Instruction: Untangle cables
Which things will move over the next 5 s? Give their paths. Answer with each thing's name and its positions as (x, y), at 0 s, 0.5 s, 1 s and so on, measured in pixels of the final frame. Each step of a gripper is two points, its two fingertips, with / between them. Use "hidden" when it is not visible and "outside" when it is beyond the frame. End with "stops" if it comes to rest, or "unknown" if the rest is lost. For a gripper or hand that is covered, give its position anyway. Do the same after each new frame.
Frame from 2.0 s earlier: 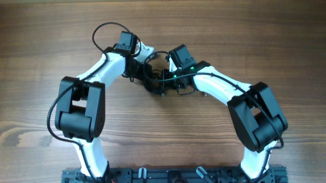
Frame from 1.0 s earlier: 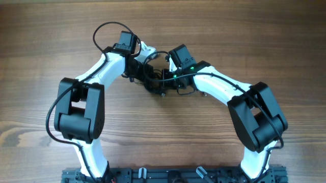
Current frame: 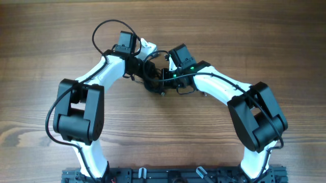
tangled black cables: (155, 81) (156, 80) (156, 80) (157, 80) (158, 79) (158, 77) (158, 76) (159, 75) (160, 75) (161, 76) (162, 77)
robot's left gripper: (150, 69)/(156, 72) (150, 68)/(156, 72) (149, 68)/(154, 71) (150, 68)/(156, 70) (156, 69)/(156, 69) (153, 67)/(153, 67) (148, 49)/(148, 49) (127, 59)/(131, 58) (100, 64)/(103, 62) (102, 68)/(105, 66) (102, 68)/(105, 66)
robot's right gripper: (160, 82)/(161, 82) (161, 82)/(161, 82) (161, 81)/(162, 82) (161, 81)/(162, 81) (163, 80)/(164, 80) (164, 79)/(164, 79) (164, 79)/(164, 79) (156, 79)/(170, 79) (147, 77)/(152, 76) (142, 87)/(149, 85) (139, 86)/(147, 84)

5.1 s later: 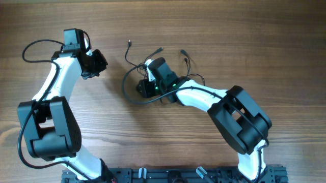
robot's left gripper: (102, 68)/(105, 66) (102, 67)/(105, 65) (102, 67)/(105, 65) (102, 67)/(105, 65) (102, 67)/(105, 65) (102, 67)/(105, 65) (102, 67)/(105, 65) (102, 67)/(105, 65) (103, 67)/(107, 64) (126, 67)/(135, 63) (144, 69)/(148, 68)
robot's right gripper: (137, 89)/(145, 86) (131, 88)/(140, 86) (138, 81)/(147, 79) (140, 84)/(149, 83) (138, 84)/(146, 83) (141, 81)/(141, 80) (145, 60)/(145, 60) (172, 56)/(174, 57) (169, 55)/(176, 57) (165, 66)/(169, 66) (160, 64)/(162, 64)

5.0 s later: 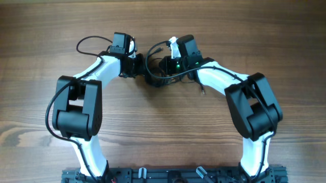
tangled black cables: (160, 74) (161, 75) (162, 76) (164, 80) (163, 80) (163, 80) stops
robot's left gripper: (144, 69)/(148, 68) (143, 74)/(146, 73) (141, 73)/(144, 72) (140, 72)/(144, 71) (140, 72)/(143, 71) (136, 79)/(147, 74) (147, 78)/(157, 75) (144, 82)/(149, 80) (140, 91)/(144, 87) (148, 94)/(153, 88) (145, 90)/(145, 90)
robot's right gripper: (160, 64)/(162, 64) (161, 61)/(161, 61) (189, 64)/(191, 65) (194, 84)/(197, 84) (188, 75)/(193, 76) (168, 76)/(177, 76) (162, 86)/(172, 86) (165, 86)/(165, 86) (161, 82)/(161, 82) (159, 83)/(160, 83) (154, 80)/(164, 85)

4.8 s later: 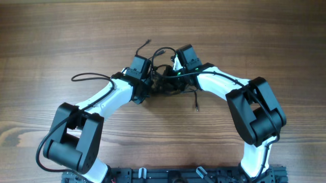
tangled black cables: (166, 79) (166, 78) (170, 80) (171, 80) (173, 80) (172, 78) (170, 71) (158, 68) (156, 69) (155, 69) (153, 70)
robot's left gripper: (146, 90)/(146, 90) (149, 87)/(149, 86) (142, 73)/(143, 72) (112, 71)/(118, 67) (102, 73)/(108, 67) (101, 72)/(109, 65) (115, 66)/(122, 60) (135, 65)/(139, 60) (146, 65)/(148, 62) (147, 63)/(147, 63) (142, 63)/(142, 63)
robot's right gripper: (157, 82)/(160, 84) (157, 77)/(166, 81) (163, 78)/(170, 79) (160, 71)/(174, 68) (145, 88)/(154, 81) (152, 86)/(152, 86) (151, 64)/(152, 63) (148, 57)/(148, 57) (147, 57)/(147, 57) (147, 57)/(148, 57) (151, 55)/(151, 55)

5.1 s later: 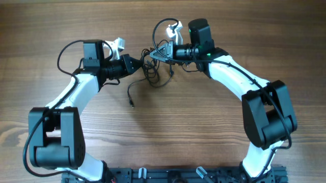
robot's right gripper: (151, 55)/(151, 55) (161, 56)/(161, 57) (152, 63)/(154, 64) (150, 63)/(152, 65) (148, 64)/(150, 65) (150, 64)/(150, 64) (157, 60)/(158, 60) (153, 65)/(157, 66) (150, 64)/(154, 65) (149, 63)/(153, 65) (152, 66)/(156, 67)

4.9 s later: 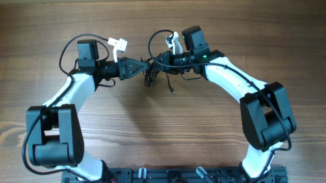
tangled black cables: (153, 72) (152, 70) (151, 70) (155, 62) (158, 55) (158, 60) (159, 64) (159, 64) (162, 64) (163, 65) (158, 66)
robot's left gripper: (147, 65)/(147, 65) (147, 65)/(147, 65) (147, 65)/(147, 65) (138, 63)/(138, 63) (125, 64)/(133, 60) (133, 64)/(137, 66) (151, 68)/(153, 73) (143, 68)/(147, 73) (156, 71)/(160, 78) (159, 68)/(165, 75) (149, 65)/(151, 65)
robot's right gripper: (152, 66)/(156, 67) (150, 61)/(155, 63) (149, 61)/(150, 61) (158, 52)/(158, 52) (161, 54)/(161, 54) (160, 57)/(160, 57) (160, 57)/(160, 57) (160, 57)/(160, 57) (160, 57)/(160, 57) (159, 58)/(159, 58) (155, 62)/(155, 62)

